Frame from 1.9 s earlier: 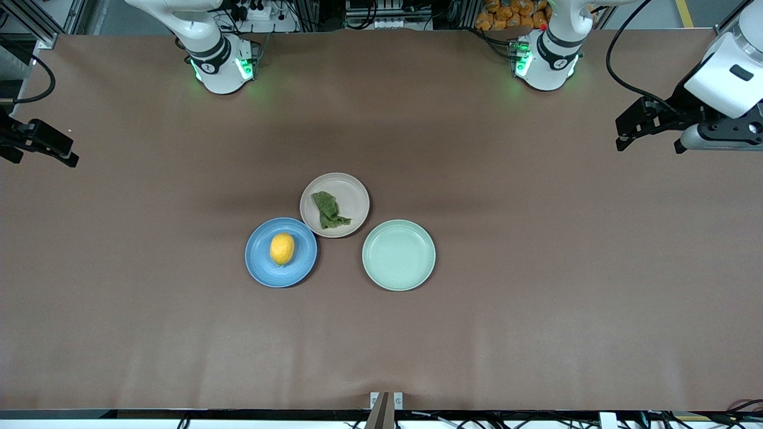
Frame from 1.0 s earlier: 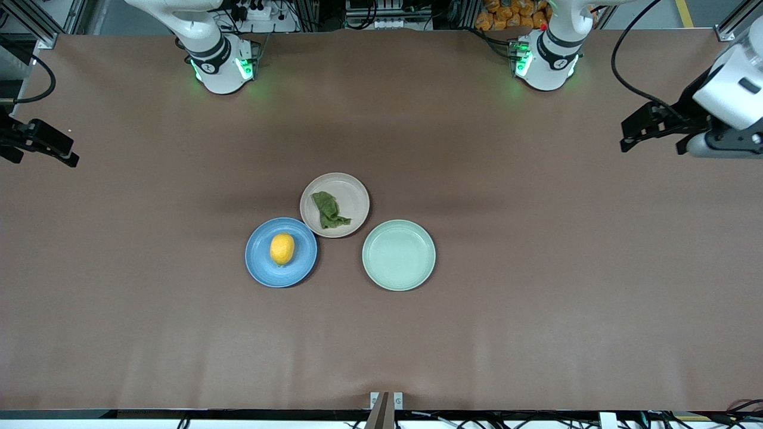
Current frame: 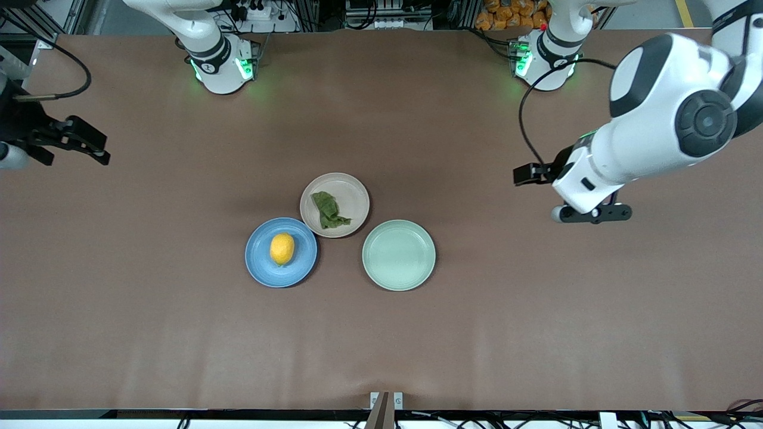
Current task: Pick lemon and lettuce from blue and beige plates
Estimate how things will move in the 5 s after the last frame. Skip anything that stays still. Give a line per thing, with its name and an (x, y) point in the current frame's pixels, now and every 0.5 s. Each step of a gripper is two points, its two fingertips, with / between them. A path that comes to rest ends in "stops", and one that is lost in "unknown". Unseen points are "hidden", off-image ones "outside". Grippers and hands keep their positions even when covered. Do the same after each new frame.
robot's left gripper: (516, 182)/(556, 181) (470, 195)/(508, 189) (427, 202)/(462, 191) (398, 213)/(428, 198) (371, 220)/(396, 201) (347, 222)/(365, 199) (341, 216)/(354, 190) (343, 217)/(355, 191) (340, 224)/(351, 200) (337, 230)/(349, 208) (333, 230)/(345, 209)
robot's right gripper: (56, 161)/(108, 161) (104, 177)/(151, 178) (181, 206)/(224, 202) (206, 220)/(246, 216) (220, 235)/(258, 231) (235, 246)/(270, 242) (246, 251)/(280, 247) (253, 249)/(285, 246) (265, 251)/(296, 247) (267, 250)/(297, 246) (274, 249)/(294, 247)

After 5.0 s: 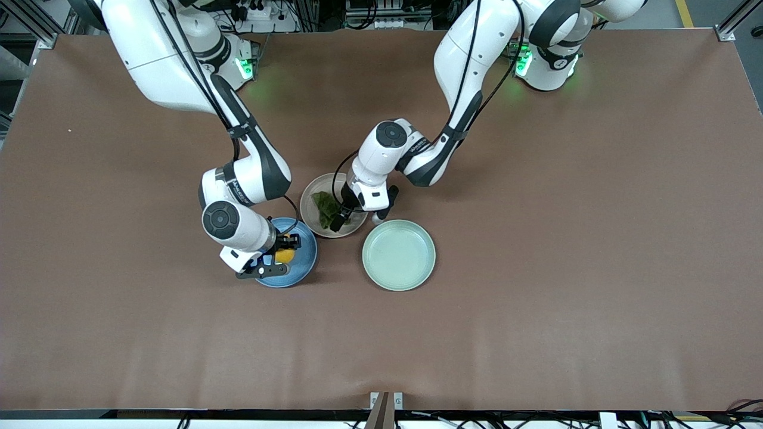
yellow lemon: (284, 248) (280, 249) (243, 250) (198, 248) (176, 249) stops
green lettuce leaf: (329, 211) (329, 211) (330, 212) (330, 213) (327, 210) (325, 204) (329, 199) (353, 206) (389, 223) (433, 243) (485, 250)
robot's left gripper: (333, 230)/(345, 209) (327, 226)/(340, 205) (325, 224)/(339, 204) (327, 226)/(341, 208) (326, 218)/(330, 213) (325, 208)/(326, 207) (328, 202)/(329, 201) (341, 202)/(342, 202) (388, 226)/(388, 225) (436, 247)/(437, 246) (488, 257)/(489, 256)
robot's right gripper: (274, 249)/(294, 247) (270, 249)/(291, 247) (235, 251)/(256, 247) (188, 249)/(210, 243) (165, 248)/(186, 244) stops

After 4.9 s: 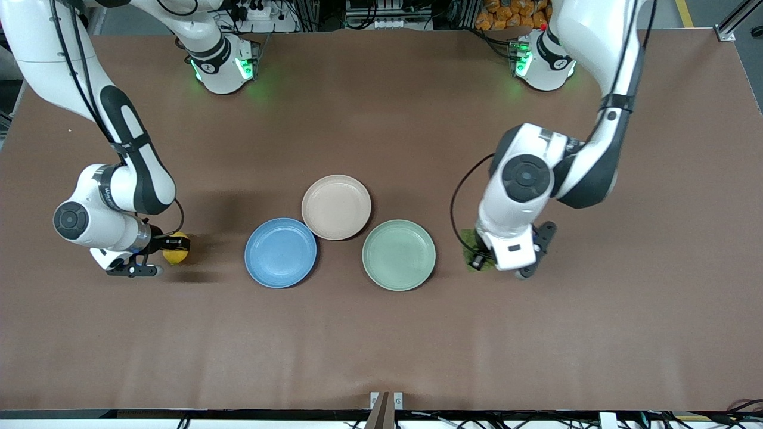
green lettuce leaf: (478, 250) (521, 250) (552, 238) (544, 240) (535, 249) (529, 255) stops
robot's left gripper: (482, 256)/(482, 255) (526, 258)/(527, 257) (556, 247)/(557, 246) (550, 244)/(560, 239) (554, 243)/(587, 230) (564, 234)/(597, 222) (565, 206)/(598, 194) (576, 195)/(611, 183) (593, 190)/(630, 179) (598, 185)/(638, 176) (603, 187)/(645, 179)
robot's right gripper: (167, 247)/(186, 248) (160, 246)/(190, 247) (151, 245)/(182, 245) (142, 238)/(174, 239) (143, 224)/(175, 224) (143, 209)/(175, 209) (141, 201)/(173, 201) (133, 192)/(166, 192) (113, 175)/(149, 175) (83, 152)/(124, 151) (78, 159)/(121, 156)

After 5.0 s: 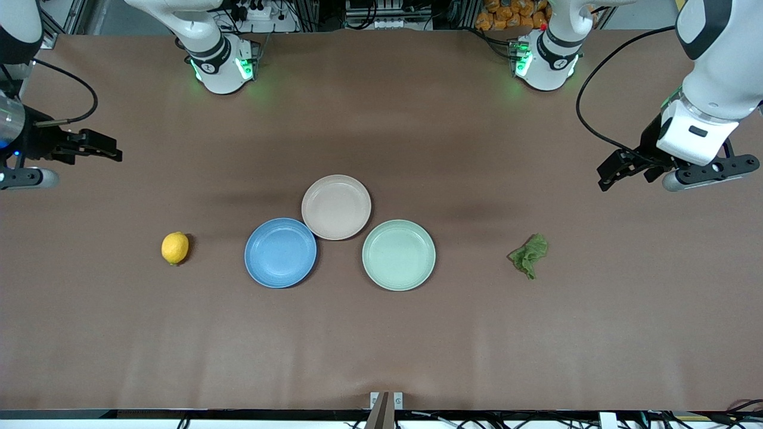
robot's left gripper: (603, 188)/(645, 179) (606, 183)/(650, 176) (612, 176)/(660, 172) (609, 162)/(659, 161) (611, 152)/(662, 154) (620, 151)/(673, 153) (620, 149)/(673, 151) (624, 146)/(676, 147) (622, 146)/(675, 147) (629, 143)/(683, 145) (629, 144)/(683, 145)
robot's right gripper: (77, 159)/(120, 156) (42, 155)/(91, 156) (32, 165)/(83, 167) (26, 164)/(78, 167) (9, 156)/(63, 159) outside/(53, 166) outside/(54, 167) (10, 154)/(62, 156) (15, 159)/(66, 162) (19, 158)/(70, 161) (37, 150)/(87, 151)

